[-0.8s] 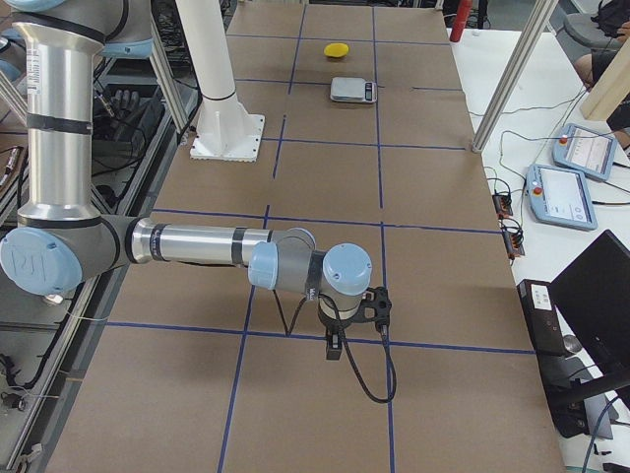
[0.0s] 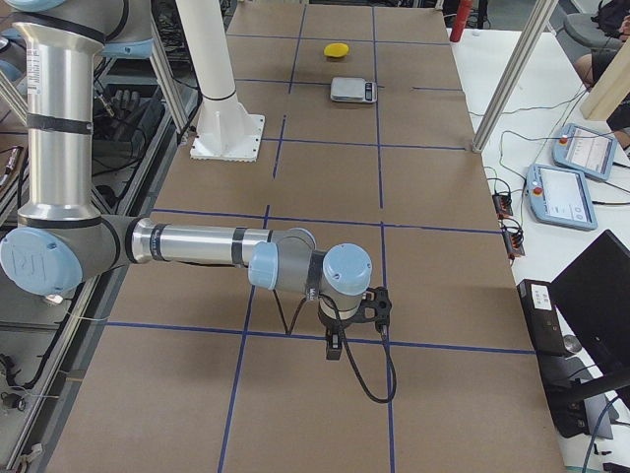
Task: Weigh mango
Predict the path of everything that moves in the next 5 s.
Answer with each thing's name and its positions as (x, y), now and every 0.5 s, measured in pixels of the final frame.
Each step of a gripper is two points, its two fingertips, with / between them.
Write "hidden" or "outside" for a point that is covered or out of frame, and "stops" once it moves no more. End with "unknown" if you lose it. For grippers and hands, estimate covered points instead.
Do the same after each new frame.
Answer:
yellow mango: (337, 50) (337, 50) (337, 50) (337, 50) (337, 48) (339, 48) (347, 58) (356, 69) (357, 73) stops
right gripper: outside outside outside (338, 51)/(338, 44) (337, 51)/(337, 45) (338, 52)/(338, 47) (346, 63)/(346, 57) (355, 73)/(355, 68) (361, 71)/(361, 65) (365, 63)/(365, 57) (369, 57)/(369, 50)

